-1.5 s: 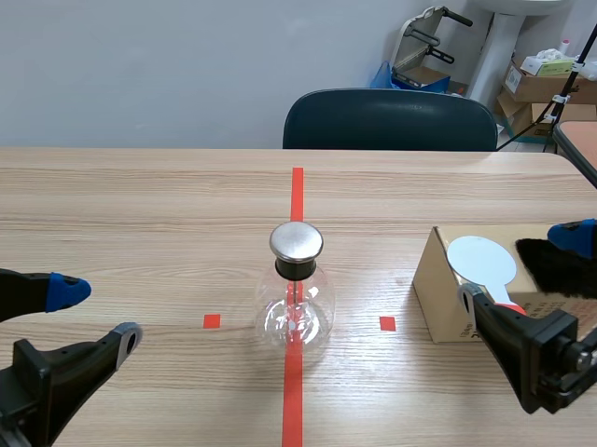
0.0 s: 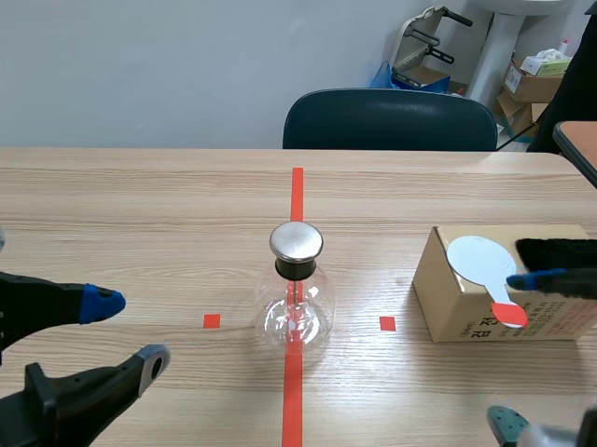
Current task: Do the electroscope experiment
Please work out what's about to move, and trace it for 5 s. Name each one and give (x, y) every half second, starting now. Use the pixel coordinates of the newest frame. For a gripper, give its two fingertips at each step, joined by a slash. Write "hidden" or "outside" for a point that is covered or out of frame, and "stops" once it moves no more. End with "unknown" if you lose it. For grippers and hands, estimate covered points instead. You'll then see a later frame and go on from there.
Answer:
robot's left gripper: (129, 309)/(166, 351) (152, 315)/(180, 363) (171, 340)/(191, 401) (168, 393)/outside (199, 377)/outside (199, 342)/(221, 440) (193, 330)/(217, 424) stops
robot's right gripper: (493, 421)/(512, 298) (519, 409)/(546, 325) (510, 370)/(537, 294) (496, 349)/(527, 276) (493, 350)/(523, 276) (492, 334)/(513, 284) (500, 317)/(506, 303) (502, 311)/(503, 310) stops

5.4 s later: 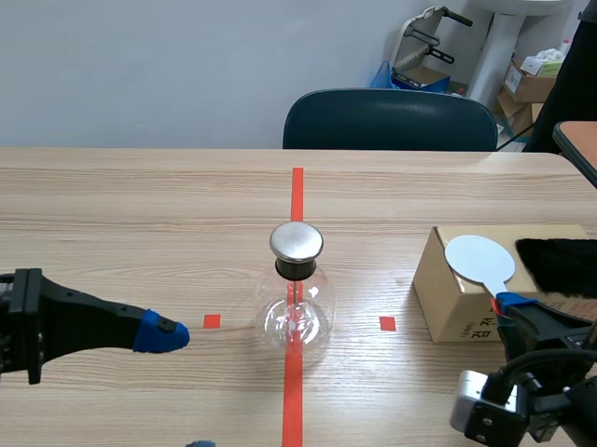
white paddle with red handle tip: (485, 270) (485, 270) (485, 270) (485, 270) (487, 256) (494, 221) (487, 200) (461, 200) (436, 199) (426, 200) (427, 201)
robot's left gripper: (189, 350)/(211, 442) (189, 349)/(211, 442) (193, 335)/(216, 429) (193, 330)/(217, 424) (193, 330)/(217, 424) (193, 330)/(217, 424) (203, 355)/(203, 355) (219, 347)/(219, 347) (239, 336)/(239, 336) (240, 336)/(240, 336) (236, 323)/(236, 323)
robot's right gripper: (501, 312)/(502, 310) (501, 312)/(502, 310) (501, 312)/(502, 310) (501, 312)/(502, 310) (501, 312)/(502, 310) (505, 302)/(506, 301) (477, 235)/(478, 234) (443, 230)/(443, 229) (431, 243)/(431, 241) stops

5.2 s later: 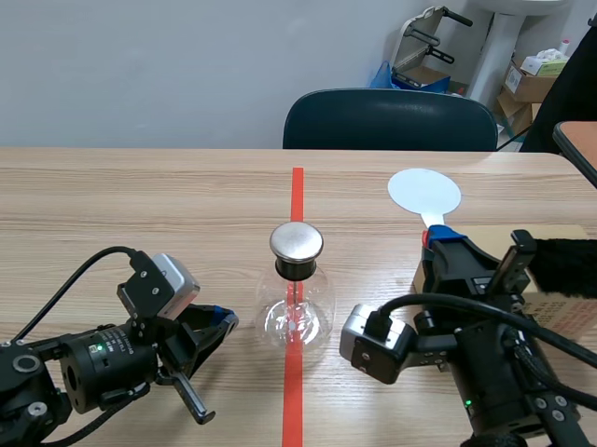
white paddle with red handle tip: (427, 201) (427, 202) (427, 202) (427, 202) (427, 202) (427, 202) (427, 202) (427, 202) (427, 202) (423, 202) (405, 203)
robot's left gripper: (237, 320)/(237, 320) (257, 319)/(257, 319) (229, 327)/(229, 327) (219, 331)/(219, 331) stops

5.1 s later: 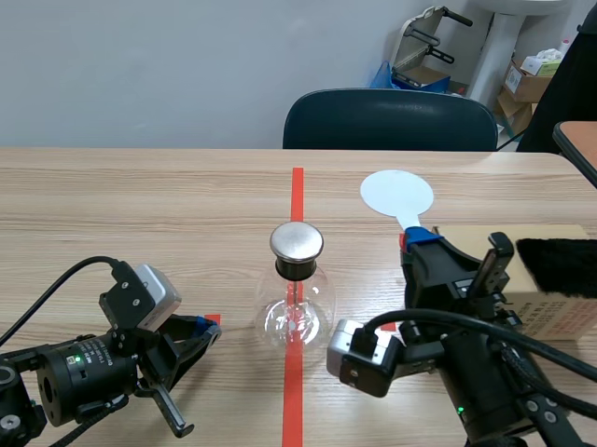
white paddle with red handle tip: (401, 203) (344, 219) (304, 235) (361, 223) (419, 210) (476, 198) (460, 201) (369, 212) (307, 233) (303, 236) (346, 217)
robot's right gripper: (411, 246)/(412, 245) (344, 270)/(345, 269) (331, 278)/(331, 277) (335, 276)/(335, 274) (412, 246)/(412, 245) (474, 241)/(475, 240) (466, 241)/(466, 240) (381, 254)/(382, 253) (331, 278)/(331, 277) (330, 279)/(330, 277) (355, 264)/(355, 263)

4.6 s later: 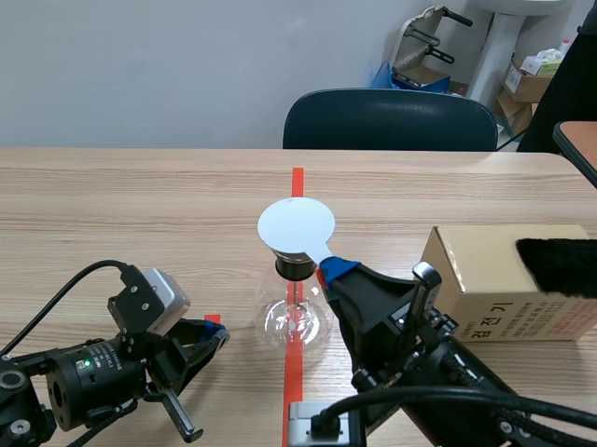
white paddle with red handle tip: (303, 236) (357, 212) (450, 197) (454, 197) (456, 197) (456, 197) (456, 197) (467, 203) (485, 213) (541, 236) (587, 257)
robot's left gripper: (227, 335)/(227, 335) (227, 335)/(227, 335) (227, 335)/(227, 335) (227, 335)/(227, 335) (227, 335)/(227, 335) (227, 335)/(227, 335) (227, 335)/(227, 335) (229, 342)/(229, 342) (227, 319)/(233, 328) (215, 319)/(227, 351) (213, 353)/(217, 402)
robot's right gripper: (330, 279)/(330, 277) (374, 256)/(374, 255) (452, 240)/(452, 239) (458, 240)/(459, 239) (458, 240)/(459, 239) (458, 240)/(459, 239) (458, 240)/(459, 239) (458, 239)/(459, 238) (478, 240)/(479, 239) outside outside

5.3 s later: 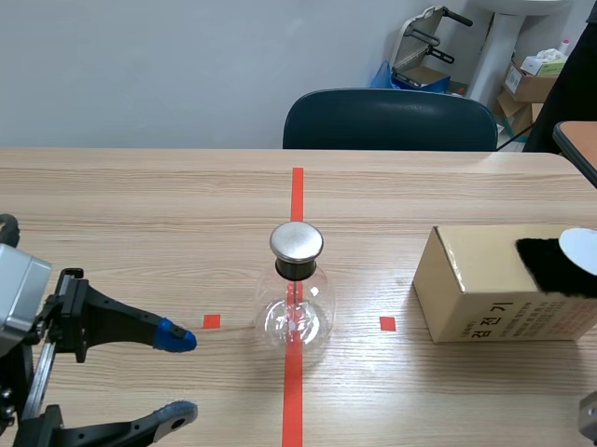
white paddle with red handle tip: (595, 264) (595, 278) (579, 284) (595, 278) (595, 277) (575, 285) (585, 280) (568, 287) (561, 291) (556, 294) (552, 297)
robot's left gripper: (193, 353)/(194, 406) (166, 371)/(157, 439) (164, 362)/(155, 431) (164, 362)/(155, 431) (164, 362)/(155, 431) (169, 363)/(161, 432) stops
robot's right gripper: outside outside outside outside outside (581, 344)/(582, 343) outside outside (571, 345)/(571, 344) (571, 353)/(572, 352) outside

